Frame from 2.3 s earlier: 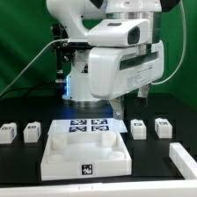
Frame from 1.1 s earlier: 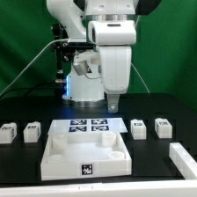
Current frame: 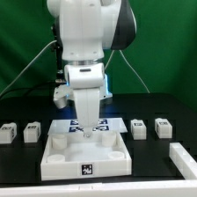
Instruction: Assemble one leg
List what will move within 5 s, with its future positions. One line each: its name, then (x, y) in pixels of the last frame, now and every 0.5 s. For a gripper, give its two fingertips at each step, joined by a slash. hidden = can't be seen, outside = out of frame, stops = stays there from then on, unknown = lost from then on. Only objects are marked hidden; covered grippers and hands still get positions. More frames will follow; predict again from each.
white square tabletop: (86, 155) (86, 155) (87, 157) (87, 158) (87, 158) (119, 164) (135, 166) (141, 165) stops
gripper: (87, 139)/(85, 128) (85, 146)/(84, 134) (85, 142)/(84, 138) (84, 140)/(84, 139) (85, 141)/(85, 139) (116, 148)/(116, 147) (127, 150)/(126, 149) (132, 150)/(131, 149) (132, 153)/(130, 147) (133, 157)/(128, 143) (133, 156)/(128, 143)

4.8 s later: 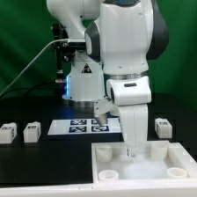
white table leg with tags: (163, 128) (163, 128) (163, 128) (163, 128) (163, 128) (163, 128) (163, 128) (163, 128) (163, 128) (165, 128) (167, 119)
gripper: (133, 157)/(128, 143) (141, 145)/(142, 134) (163, 134)/(184, 126) (159, 133)/(185, 126) (159, 128)/(185, 124) (159, 127)/(185, 123) (161, 129)/(187, 126) (155, 129)/(181, 128) (155, 130)/(179, 129) (162, 130)/(173, 129) (162, 129)/(174, 129)

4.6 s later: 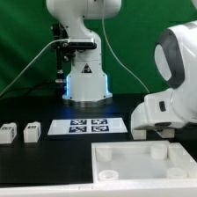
white table leg with tags: (165, 128) (168, 117) (171, 106) (169, 103) (165, 102) (162, 105) (172, 116) (183, 130) (171, 135) (171, 142) (174, 146)
gripper: (162, 130)/(173, 129) (164, 127)/(175, 126) (166, 103)/(179, 101) (165, 99)/(178, 96) (153, 93)/(167, 91) (154, 94)/(168, 92) (167, 113)/(183, 110) (176, 119)/(193, 116) (159, 123)/(175, 121) (162, 130)/(179, 128) (171, 133)/(187, 130)

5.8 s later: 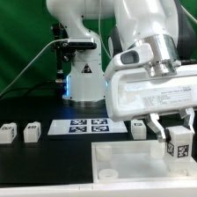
gripper: (170, 140)/(185, 137) (169, 141)/(185, 139) (160, 143)/(194, 137) (159, 144)/(194, 137) (158, 138)/(192, 131) (166, 136)/outside (168, 135)/outside (166, 141)/outside (156, 150)/(192, 141) (166, 149)/(190, 143) (167, 149)/(183, 145)

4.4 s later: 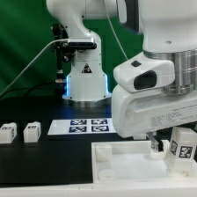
white table leg with tags: (182, 152) (176, 152) (177, 152) (178, 152) (177, 152) (178, 152) (178, 153) (178, 153) (176, 153) (176, 154) (178, 154)
gripper: (163, 150)/(193, 142) (167, 149)/(183, 145) (169, 148)/(187, 148) (174, 146)/(190, 150) (178, 147)/(187, 155) (173, 142)/(195, 156) (162, 145)/outside (163, 151)/outside (170, 150)/(189, 150) (171, 151)/(187, 155) (180, 150)/(189, 158)

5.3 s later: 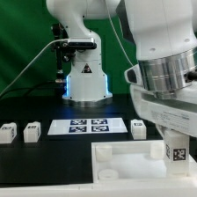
gripper: (175, 147)/outside (165, 152)/outside (160, 156)/outside (169, 154)/(187, 153) (173, 153)/(186, 158) (177, 152)/(188, 160) (163, 152)/outside (160, 157)/outside (168, 156)/(195, 154) (170, 155)/(185, 158) (177, 155)/(184, 161)

